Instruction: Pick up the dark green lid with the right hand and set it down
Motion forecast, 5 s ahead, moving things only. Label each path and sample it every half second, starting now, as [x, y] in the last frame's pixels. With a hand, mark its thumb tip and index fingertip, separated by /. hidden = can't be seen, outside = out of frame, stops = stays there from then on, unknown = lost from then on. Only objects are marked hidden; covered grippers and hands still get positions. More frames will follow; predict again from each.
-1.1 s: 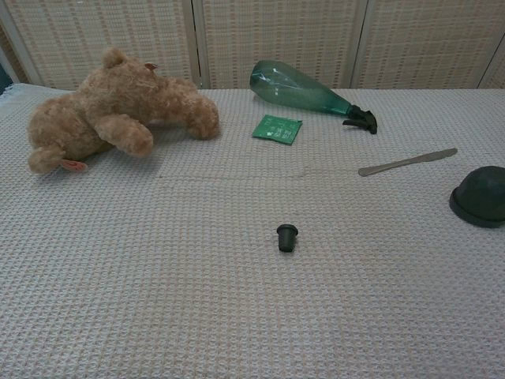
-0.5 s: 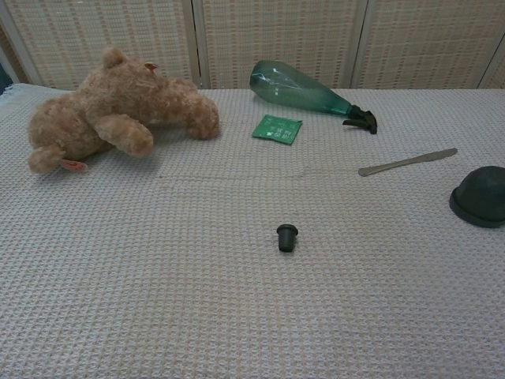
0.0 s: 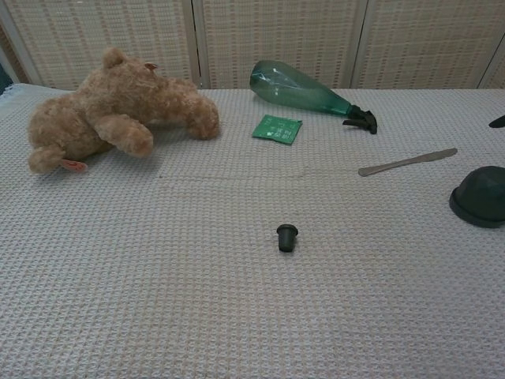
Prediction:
dark green dome lid: [486, 193] [486, 193] [487, 193] [493, 192] [502, 173] [503, 121] [503, 69] hidden [502, 100] [484, 160] [462, 186]
dark green round dice tray: [481, 207] [481, 207] [482, 207] [487, 206] [496, 186] [501, 135] [503, 84] hidden [500, 111] [475, 173] [453, 200]
five-fingered robot hand: [503, 195]/[490, 126] [503, 223]/[465, 154] [496, 230]/[455, 167] [501, 224]/[470, 175] [503, 203]/[485, 156] outside outside outside [503, 145]/[497, 77] [489, 199]/[463, 142] [468, 219]/[441, 164]

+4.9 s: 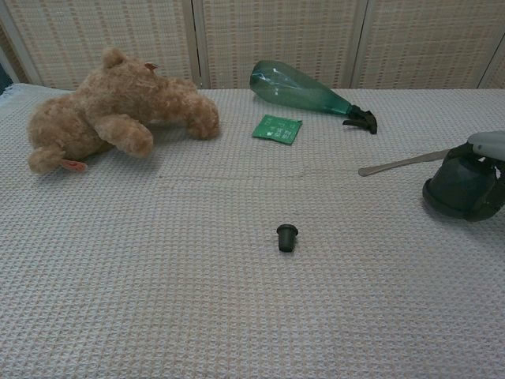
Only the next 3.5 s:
dark green dome lid: [463, 184] [458, 193] [458, 193] [458, 193] [458, 186] [467, 171] hidden hidden
five-fingered robot hand: [467, 217]/[443, 163] [469, 227]/[432, 168] [475, 216]/[433, 150] [470, 211]/[434, 158] [470, 202]/[438, 159] [478, 189]/[451, 143] outside outside

